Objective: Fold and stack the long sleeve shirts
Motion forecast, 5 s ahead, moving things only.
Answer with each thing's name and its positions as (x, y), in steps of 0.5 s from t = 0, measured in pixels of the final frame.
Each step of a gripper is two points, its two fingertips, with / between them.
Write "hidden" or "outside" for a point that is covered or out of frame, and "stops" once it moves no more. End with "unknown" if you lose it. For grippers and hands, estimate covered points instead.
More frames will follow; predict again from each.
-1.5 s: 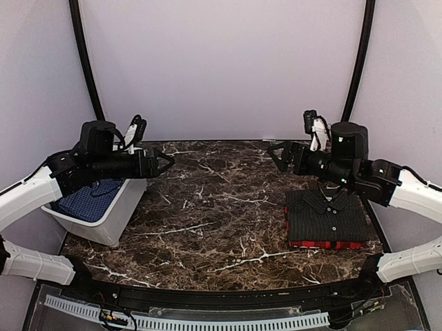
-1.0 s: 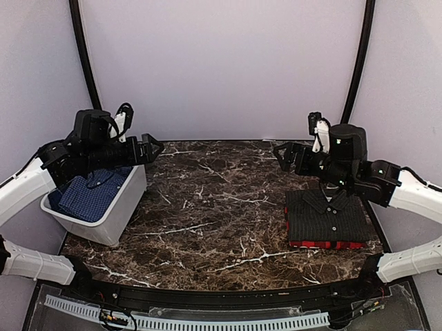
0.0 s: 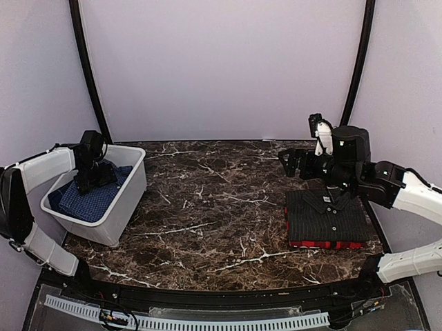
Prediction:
blue checked shirt: (93, 194) (95, 189) (96, 185) (109, 154) (145, 117) (179, 151) (213, 187) (235, 211) stops
robot's left gripper: (89, 190)/(112, 181) (102, 189)/(104, 188) (93, 154)/(93, 154) (101, 109)/(101, 108) (138, 46)/(139, 45) (223, 48)/(224, 48) (219, 120)/(219, 120) (204, 160)/(223, 154) (185, 158)/(206, 152) (193, 213)/(206, 211) (203, 222)/(211, 221)
robot's right gripper: (279, 154)/(306, 152) (279, 151)/(305, 149) (279, 150)/(305, 148) (277, 149)/(302, 147) (273, 145)/(299, 143) (274, 143)/(300, 141) (276, 147)/(302, 145) (267, 178)/(293, 175) (256, 192)/(280, 187) (247, 199)/(269, 195) (251, 198)/(272, 199)

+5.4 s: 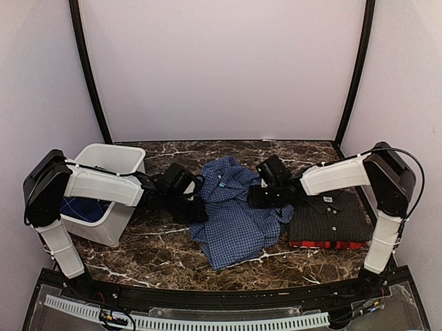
blue checked shirt: (235, 211) (235, 210) (233, 194) (225, 178) (227, 169) (229, 169) (233, 172) stops
folded dark pinstriped shirt: (326, 216) (326, 216) (326, 216) (326, 216) (326, 216) (326, 216) (326, 216) (326, 216) (326, 216) (339, 215) (340, 215)
folded red and black plaid shirt: (326, 223) (326, 223) (326, 223) (326, 223) (326, 223) (326, 223) (326, 223) (326, 223) (326, 223) (338, 223) (339, 223)
robot's left gripper: (207, 219)/(208, 219) (206, 204)/(206, 204) (179, 151)/(179, 151) (159, 128)/(159, 127) (150, 118)/(150, 118) (150, 116)/(151, 115) (156, 125)/(175, 117) (184, 145)/(206, 140) (193, 176)/(215, 171) (194, 178)/(215, 173) (186, 201)/(207, 196)
robot's right gripper: (248, 199)/(264, 200) (257, 192)/(257, 192) (281, 162)/(281, 162) (284, 142)/(284, 142) (304, 138)/(304, 138) (303, 132)/(308, 132) (279, 143)/(298, 143) (253, 184)/(275, 184) (265, 212)/(288, 216) (291, 207)/(311, 218) (280, 195)/(303, 201)

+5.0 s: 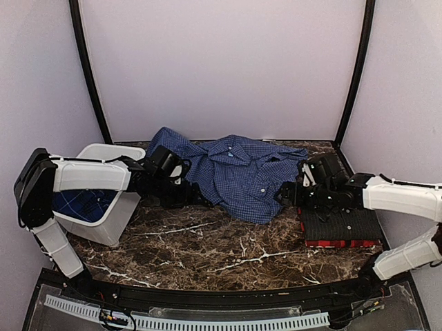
blue checked shirt: (233, 172) (233, 172) (235, 175) (236, 178) (234, 188) (222, 208) (218, 215) (218, 216) (218, 216) (216, 217) (213, 218)
robot's left gripper: (185, 205)/(205, 201) (200, 206)/(213, 202) (207, 205)/(216, 202) (213, 198)/(213, 198) (184, 186)/(184, 186) (153, 214)/(154, 214) (142, 215)/(155, 217) (175, 201)/(188, 200) (187, 236)/(199, 235) (174, 240)/(187, 240) (167, 239)/(181, 240)
robot's right gripper: (276, 197)/(299, 201) (269, 210)/(292, 214) (266, 209)/(282, 213) (275, 208)/(275, 208) (280, 216)/(280, 216) (289, 244)/(289, 244) (278, 242)/(289, 237) (261, 224)/(278, 218) (247, 233)/(266, 223) (246, 240)/(264, 231) (247, 237)/(257, 232)

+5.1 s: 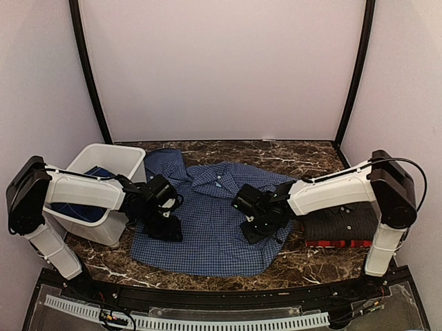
blue checked shirt: (213, 218) (211, 218) (211, 219) (210, 219) (210, 219) (210, 219) (211, 219) (213, 219) (218, 219) (220, 216) (222, 214)
robot's right gripper: (248, 236)/(256, 233) (238, 233)/(255, 224) (240, 234)/(254, 227) (256, 222)/(258, 221) (237, 236)/(257, 224) (247, 233)/(256, 228) (262, 216)/(263, 216) (290, 214)/(291, 214) (317, 181)/(318, 181) (333, 114)/(334, 114) (336, 103)/(337, 104)

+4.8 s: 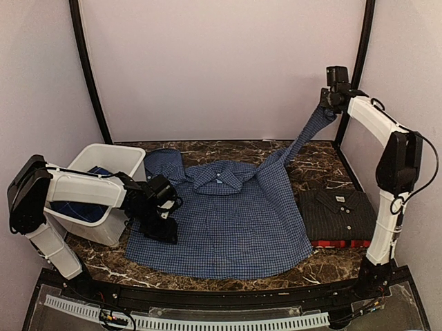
robot's left gripper: (163, 239)/(176, 242) (162, 240)/(175, 242) (163, 236)/(176, 239) (172, 222)/(186, 223) (175, 222)/(188, 223) (177, 223)/(190, 224) (175, 227)/(188, 228) (174, 230)/(187, 231) (171, 235)/(184, 236) (169, 239)/(182, 240) (171, 243)/(183, 244)
robot's right gripper: (333, 99)/(333, 99) (348, 113)/(350, 113) (323, 114)/(342, 117) (266, 152)/(284, 151) (238, 184)/(250, 184) (233, 193)/(243, 195) (234, 191)/(239, 192) (233, 167)/(234, 167) (237, 147)/(237, 147) (240, 139)/(240, 139) (245, 139)/(245, 140)

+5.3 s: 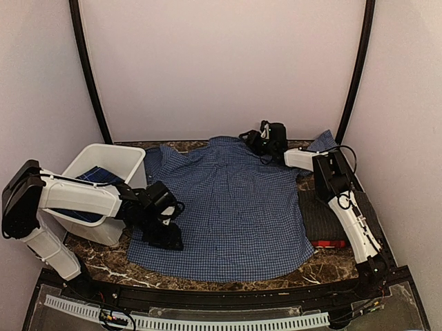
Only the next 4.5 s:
folded dark pinstriped shirt: (340, 215) (340, 215) (340, 215) (342, 216) (349, 219) (355, 221) stops
folded red and black plaid shirt: (339, 223) (339, 223) (339, 223) (341, 224) (348, 226) (354, 229) stops
robot's left gripper: (169, 249)/(182, 250) (167, 244)/(180, 245) (178, 230)/(191, 231) (188, 225)/(201, 226) (190, 227)/(202, 229) (190, 228)/(203, 229) (192, 226)/(204, 228) (193, 223)/(206, 224) stops
robot's right gripper: (241, 136)/(247, 143) (247, 124)/(260, 133) (285, 142)/(302, 151) (293, 173)/(310, 185) (295, 193)/(311, 208) (312, 193)/(328, 209) (312, 152)/(329, 165) (309, 140)/(324, 150) (312, 146)/(324, 153) (319, 149)/(319, 149)

